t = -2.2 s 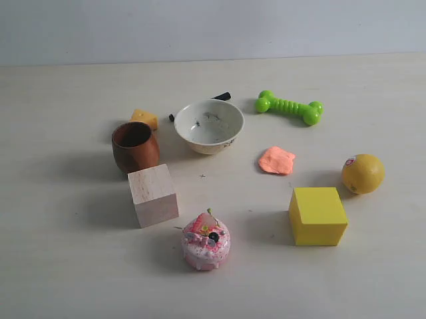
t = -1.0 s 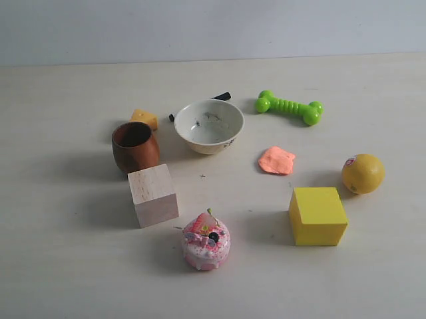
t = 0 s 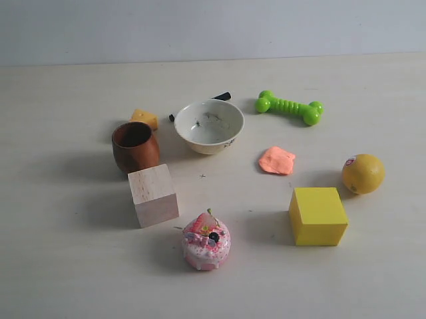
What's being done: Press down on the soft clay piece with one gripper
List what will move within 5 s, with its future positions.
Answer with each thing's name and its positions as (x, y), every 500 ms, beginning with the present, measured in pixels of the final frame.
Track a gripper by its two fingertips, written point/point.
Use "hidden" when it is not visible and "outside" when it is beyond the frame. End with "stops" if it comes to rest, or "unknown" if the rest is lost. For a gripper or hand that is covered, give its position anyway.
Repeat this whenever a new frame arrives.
robot's right gripper: outside outside (309, 62)/(309, 62) (291, 68)/(291, 67) (278, 111)/(278, 111) (280, 123)/(281, 123) (269, 135)/(269, 135) (276, 145)/(276, 145) (273, 141)/(273, 141) (276, 150)/(276, 150) (277, 164)/(277, 164)

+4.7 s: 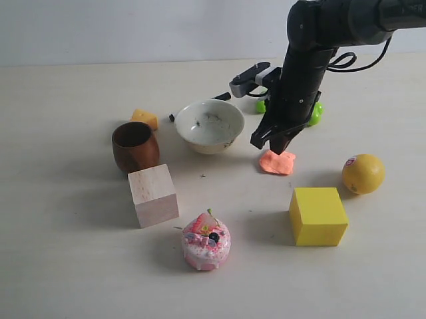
salmon-pink clay piece: (277, 161) (277, 161) (276, 160) (276, 160) (276, 160) (275, 160) (272, 160) (268, 159) (271, 163) (272, 164) (271, 160)
robot's right gripper: (276, 151)/(276, 151) (277, 169)/(278, 168) (276, 174)/(276, 174) (274, 175)/(276, 173) (273, 173)/(276, 171) (272, 167)/(275, 165) (271, 167)/(274, 165) (264, 163)/(268, 161) (266, 162)/(271, 159) (261, 167)/(274, 159) (259, 165)/(272, 158)

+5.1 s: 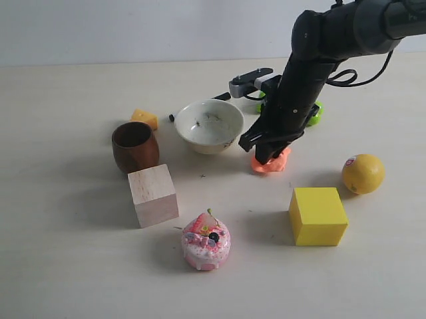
robot's right gripper: (259, 163)/(272, 156) (265, 160)/(266, 160) (248, 87)/(249, 87) (284, 11)/(285, 11) outside outside outside outside outside stops

